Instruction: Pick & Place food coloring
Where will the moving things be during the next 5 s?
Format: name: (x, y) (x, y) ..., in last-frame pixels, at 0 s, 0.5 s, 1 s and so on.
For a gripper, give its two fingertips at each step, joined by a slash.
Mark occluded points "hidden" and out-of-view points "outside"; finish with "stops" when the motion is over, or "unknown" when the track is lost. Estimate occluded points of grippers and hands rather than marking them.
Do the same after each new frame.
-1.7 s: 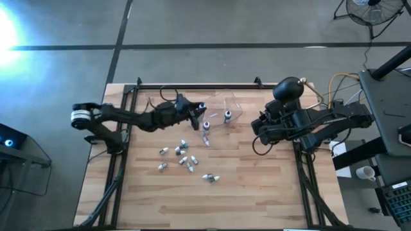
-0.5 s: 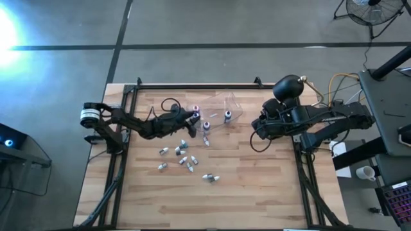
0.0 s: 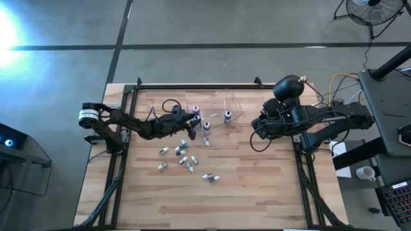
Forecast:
large blue food coloring bottle: (197, 119) (203, 119) (208, 119) (212, 119) (213, 119) (212, 120) (210, 120) (209, 120) (209, 119) (210, 118) (220, 102)
robot's left gripper: (199, 116)/(202, 119) (199, 117)/(201, 121) (198, 117)/(202, 122) (206, 110)/(210, 116) (218, 90)/(221, 95) (219, 103)/(222, 109) (217, 111)/(219, 116) (214, 111)/(217, 116) (214, 112)/(217, 117) (216, 113)/(218, 115) (228, 93)/(230, 96)
robot's right gripper: (261, 111)/(268, 107) (261, 111)/(268, 107) (261, 111)/(268, 107) (261, 111)/(268, 108) (263, 112)/(269, 110) (270, 114)/(276, 111) (273, 116)/(279, 114) (274, 116)/(281, 114) (274, 116)/(281, 114) (274, 115)/(281, 113) (274, 111)/(281, 110)

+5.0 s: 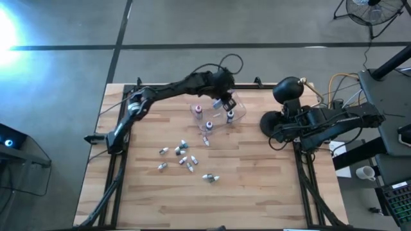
large blue food coloring bottle: (220, 102) (219, 100) (216, 98) (185, 101) (168, 107) (161, 111) (162, 112) (163, 113) (165, 116) stops
robot's left gripper: (228, 93)/(230, 96) (222, 92)/(225, 93) (218, 94)/(221, 96) (182, 96)/(186, 96) (164, 106)/(168, 106) (161, 108)/(164, 109) (163, 109)/(166, 109) (163, 109)/(167, 110) (165, 112)/(170, 113) (160, 115)/(167, 116) (155, 113)/(162, 114)

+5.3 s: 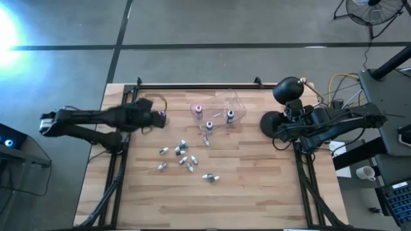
robot's left gripper: (151, 108)/(158, 111) (152, 109)/(158, 111) (158, 108)/(164, 111) (160, 114)/(165, 117) (160, 112)/(165, 116) (161, 111)/(165, 115) (161, 113)/(164, 116) (161, 109)/(164, 112) (182, 93)/(184, 96) (202, 104)/(204, 108) (200, 111)/(202, 115)

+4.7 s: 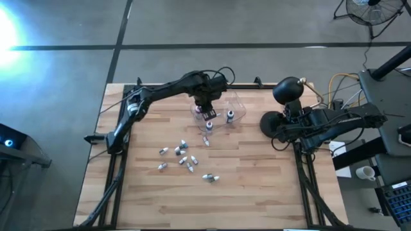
robot's left gripper: (204, 105)/(206, 108) (200, 116)/(202, 119) (200, 118)/(202, 122) (200, 118)/(202, 122) (200, 118)/(202, 122) (201, 117)/(203, 121) (202, 112)/(205, 117) (202, 113)/(207, 122) (185, 97)/(193, 107) (165, 103)/(174, 112) (163, 146)/(167, 154)

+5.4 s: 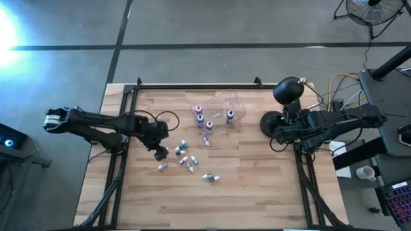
small dark bottle with white cap: (164, 151) (164, 151) hidden hidden hidden hidden hidden (220, 112) (222, 116) (224, 119) (224, 119)
robot's left gripper: (162, 151)/(167, 158) (162, 151)/(167, 158) (163, 144)/(168, 152) (162, 144)/(168, 153) (162, 146)/(166, 153) (167, 145)/(167, 146) (195, 121)/(196, 122) (218, 102)/(220, 106) (192, 126)/(193, 135) (166, 153)/(169, 161) (163, 157)/(166, 164)

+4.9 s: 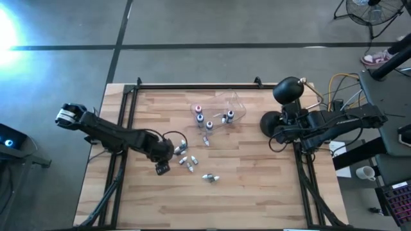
robot's left gripper: (165, 157)/(167, 164) (163, 157)/(166, 165) (163, 157)/(166, 164) (160, 162)/(164, 169) (162, 161)/(166, 168) (160, 162)/(164, 168) (162, 162)/(163, 163) (171, 158)/(172, 159) (201, 118)/(202, 118) (217, 103)/(219, 105) (211, 105)/(214, 109)
robot's right gripper: (272, 116)/(279, 114) (263, 114)/(268, 113) (257, 112)/(262, 112) (245, 140)/(249, 135) (242, 156)/(246, 151) (241, 163)/(245, 158) (239, 153)/(244, 149) (236, 136)/(241, 133) (238, 132)/(242, 128) (243, 133)/(248, 129) (245, 135)/(249, 130)

